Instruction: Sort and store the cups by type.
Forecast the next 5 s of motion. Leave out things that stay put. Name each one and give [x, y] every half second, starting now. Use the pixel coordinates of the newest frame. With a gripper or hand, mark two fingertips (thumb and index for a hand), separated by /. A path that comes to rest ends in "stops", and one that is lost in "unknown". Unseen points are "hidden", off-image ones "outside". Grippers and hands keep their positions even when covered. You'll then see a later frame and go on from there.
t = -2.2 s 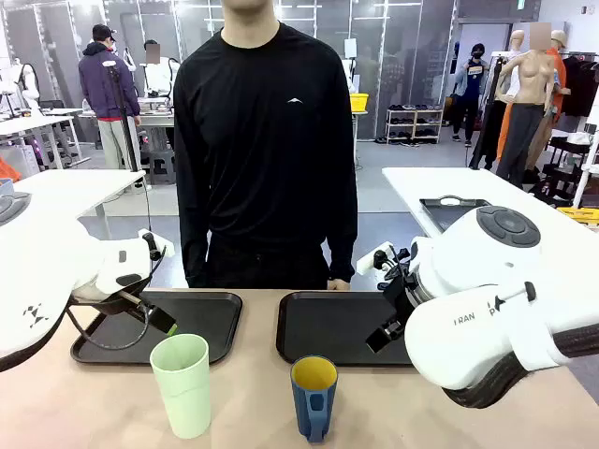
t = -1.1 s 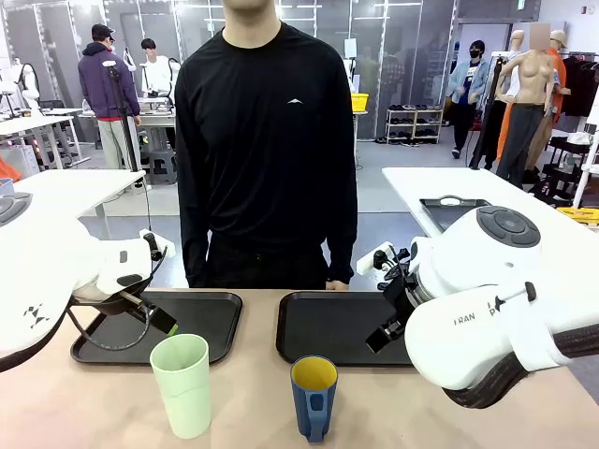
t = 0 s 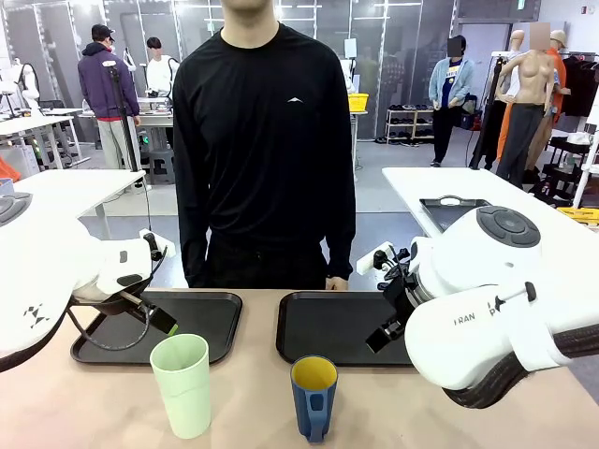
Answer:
hand on the left: outside outside outside outside outside outside outside outside outside [197, 201]/[183, 222] [212, 254]/[189, 291]
robot's left gripper: [172, 330]/[142, 310] [167, 298]/[135, 278] [157, 257]/[119, 233] [163, 259]/[125, 234] [149, 267]/[111, 243] [84, 291]/[47, 275] [84, 304]/[46, 296] stops
robot's right gripper: [404, 322]/[373, 346] [425, 277]/[390, 301] [437, 219]/[394, 249] [437, 216]/[393, 250] [451, 228]/[408, 258] [503, 272]/[460, 291] [500, 306]/[459, 318] stops

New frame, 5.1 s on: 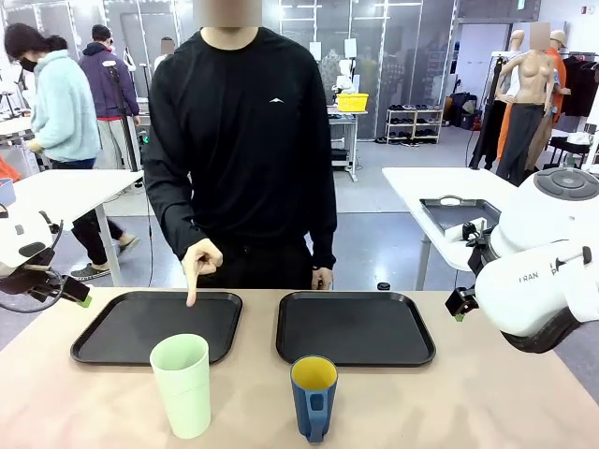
hand on the left: [214, 265]/[190, 305] [214, 266]/[190, 307] [214, 268]/[190, 309] [216, 272]/[191, 312] [217, 274]/[192, 315] [216, 274]/[190, 314] [218, 273]/[193, 313] [221, 273]/[196, 313] stops
hand on the right: [314, 287]/[321, 292] [320, 287]/[326, 292] [325, 286]/[331, 292] [327, 287]/[333, 292] [329, 287]/[335, 293] stops
robot's left gripper: [87, 303]/[49, 296] [87, 303]/[49, 296] [87, 303]/[49, 296] [96, 305]/[62, 293] [97, 317]/[73, 297] [88, 335]/[72, 310] [84, 341]/[69, 314] [47, 357]/[40, 324] [35, 379]/[45, 342] [33, 385]/[46, 347] [46, 395]/[62, 356]

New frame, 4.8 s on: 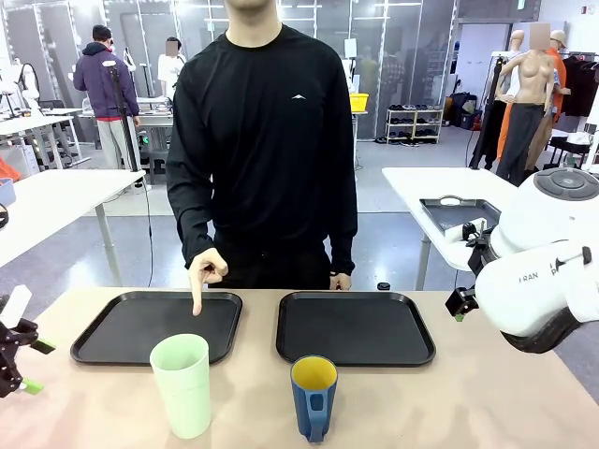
robot's left gripper: [39, 391]/[53, 353] [50, 395]/[67, 355] [60, 396]/[79, 356] [60, 396]/[79, 355] [95, 395]/[113, 355] [121, 394]/[141, 355] [134, 405]/[161, 365] [135, 402]/[164, 362] [151, 401]/[179, 364] [168, 405]/[197, 368] [178, 407]/[207, 371]

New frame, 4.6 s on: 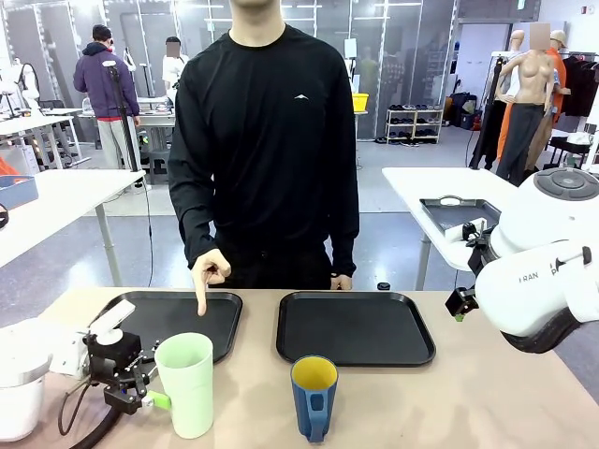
light green plastic cup: [186, 384] [188, 385] [189, 386] [189, 388] [188, 390] [187, 382] [156, 343] [141, 345] stops
hand on the left: [225, 275]/[201, 315] [225, 275]/[201, 315] [225, 275]/[200, 315] [224, 275]/[200, 315] [224, 275]/[200, 315] [219, 274]/[212, 279] [203, 285]/[199, 293] [202, 286]/[199, 293] [202, 286]/[198, 294] [193, 262]/[187, 271] [179, 223]/[168, 232]
robot's left gripper: [171, 405]/[199, 369] [178, 408]/[208, 371] [176, 412]/[208, 375] [177, 414]/[209, 377] [188, 409]/[207, 387] [179, 405]/[207, 373] [153, 365]/[176, 334] [129, 366]/[152, 334] stops

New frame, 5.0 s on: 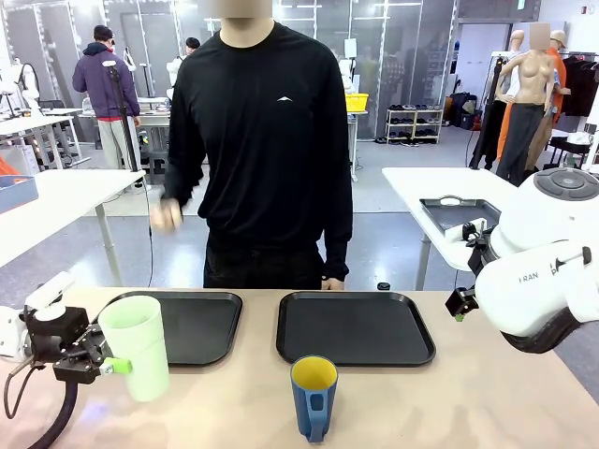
light green plastic cup: [137, 347] [137, 347] [136, 345] [126, 321] [124, 302] [132, 297] [138, 305] stops
hand on the left: [179, 223]/[168, 232] [187, 244]/[166, 273] [191, 254]/[168, 291] [197, 251]/[176, 287] [202, 248]/[181, 283] [204, 248]/[183, 281] [203, 249]/[181, 282] [203, 249]/[181, 283] [203, 252]/[183, 284] [203, 265]/[189, 286] [202, 277]/[195, 289]
hand on the right: [323, 289]/[330, 296] [314, 282]/[318, 290] [311, 278]/[313, 285] [315, 283]/[320, 288] [319, 287]/[326, 291] stops
robot's left gripper: [132, 368]/[156, 336] [132, 368]/[156, 336] [132, 368]/[156, 336] [124, 344]/[144, 315] [120, 309]/[135, 284] [131, 312]/[145, 288] [139, 321]/[151, 299] [138, 323]/[151, 298] [137, 325]/[147, 300] [117, 329]/[127, 304] [84, 341]/[93, 312]

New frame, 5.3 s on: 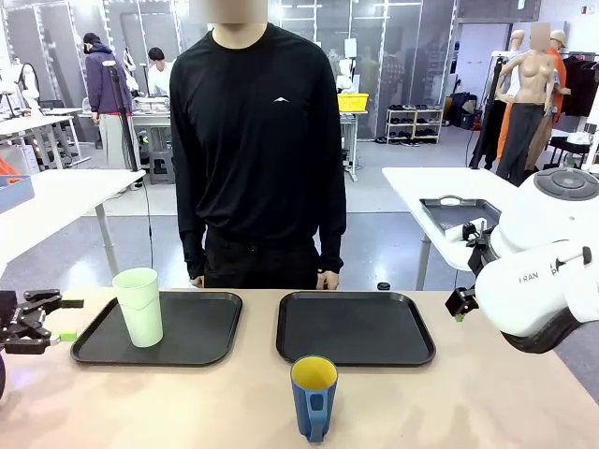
hand on the left: [202, 284]/[198, 290] [202, 284]/[198, 290] [202, 284]/[198, 290] [201, 284]/[198, 290] [201, 284]/[198, 290] [197, 283]/[195, 289] [188, 284]/[186, 289] [187, 285]/[182, 290] [190, 285]/[185, 290] [193, 286]/[189, 291] [197, 286]/[192, 292]
hand on the right: [319, 288]/[327, 293] [319, 288]/[327, 293] [316, 254]/[325, 255] [310, 167]/[320, 162] [303, 81]/[315, 68] [293, 170]/[314, 187] [282, 249]/[307, 287] [280, 251]/[305, 290] [282, 255]/[307, 296] [284, 258]/[309, 300] [286, 261]/[311, 303]
robot's left gripper: [77, 337]/[84, 305] [65, 327]/[69, 295] [68, 327]/[72, 296] [68, 327]/[72, 295] [64, 333]/[69, 299] [19, 348]/[30, 309] outside stops
robot's right gripper: [500, 305]/[458, 317] [500, 305]/[458, 317] [500, 305]/[458, 317] [500, 305]/[458, 317] [500, 305]/[458, 317] [500, 305]/[458, 317] [500, 305]/[458, 317] [500, 305]/[458, 317] [499, 305]/[458, 316] [501, 307]/[466, 328] [490, 304]/[464, 331]

